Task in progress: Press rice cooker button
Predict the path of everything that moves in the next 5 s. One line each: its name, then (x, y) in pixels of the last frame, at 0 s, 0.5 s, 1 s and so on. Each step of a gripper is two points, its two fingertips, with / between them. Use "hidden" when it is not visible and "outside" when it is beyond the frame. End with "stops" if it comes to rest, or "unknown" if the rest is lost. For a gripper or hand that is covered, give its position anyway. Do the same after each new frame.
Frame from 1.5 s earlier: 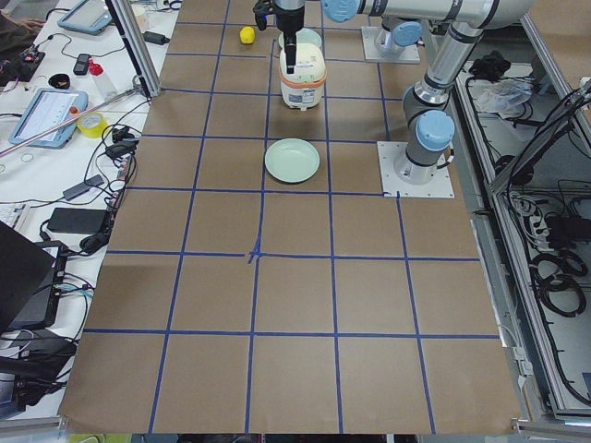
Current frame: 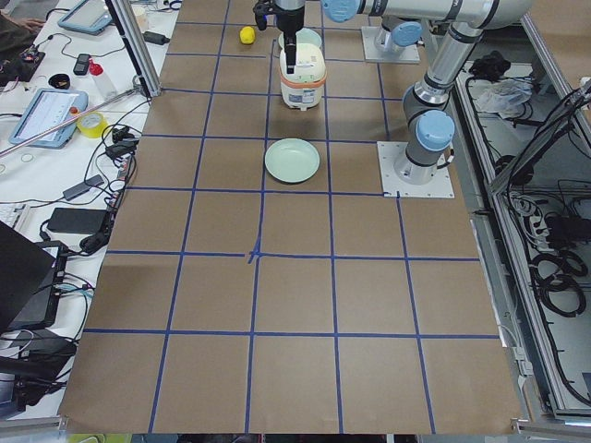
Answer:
right gripper: outside outside outside outside (300, 26)/(300, 24) (301, 31)/(301, 29) (302, 39)/(302, 37) (303, 45)/(303, 43) stops

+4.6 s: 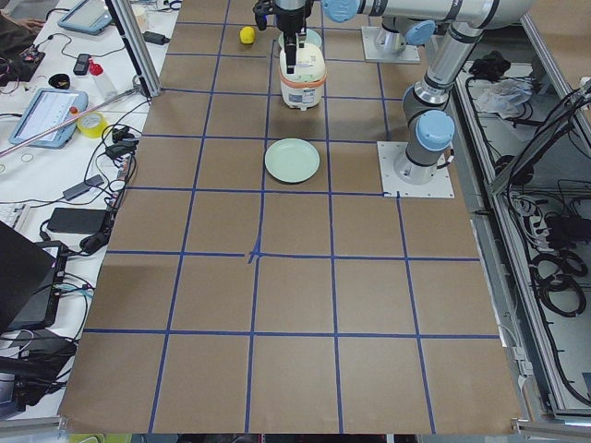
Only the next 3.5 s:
right gripper: (302, 48)/(302, 46) (302, 48)/(302, 46) (302, 48)/(302, 46) (302, 43)/(302, 41) (301, 36)/(301, 34) outside outside outside

